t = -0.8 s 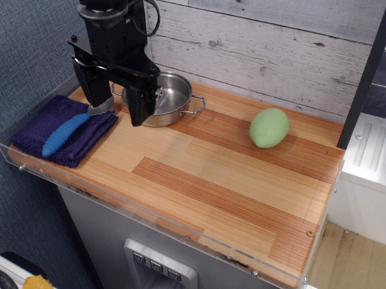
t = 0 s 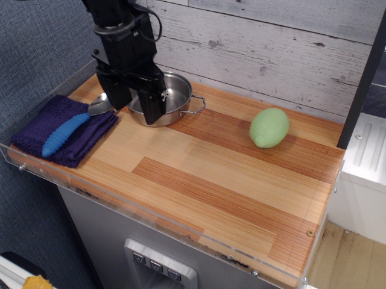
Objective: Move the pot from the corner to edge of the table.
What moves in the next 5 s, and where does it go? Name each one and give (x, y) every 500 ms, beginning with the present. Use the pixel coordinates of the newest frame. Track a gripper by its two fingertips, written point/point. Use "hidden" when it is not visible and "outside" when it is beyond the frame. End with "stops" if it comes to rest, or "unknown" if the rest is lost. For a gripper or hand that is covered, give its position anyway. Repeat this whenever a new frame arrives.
steel pot with two handles: (157, 99) (157, 99) (157, 99) (151, 97) (140, 93) (126, 78) (124, 74) (150, 105) (187, 142) (214, 169) (225, 179)
black robot gripper: (120, 108)/(153, 123) (134, 110)/(162, 123) (148, 111)/(170, 124) (152, 106)/(169, 116) (149, 97)/(160, 104) (142, 78)/(149, 82) (147, 78)/(155, 82) (174, 117)/(182, 122) (208, 159)/(215, 164) (232, 188)/(238, 194) (241, 199)/(248, 207)

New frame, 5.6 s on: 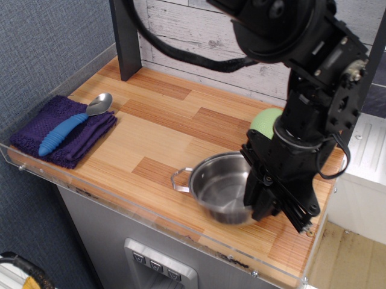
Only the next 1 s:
steel pot with two handles: (234, 188) (244, 193) (246, 194)
black robot gripper: (250, 210)/(258, 219) (242, 190)/(267, 231) (167, 124)/(208, 152)

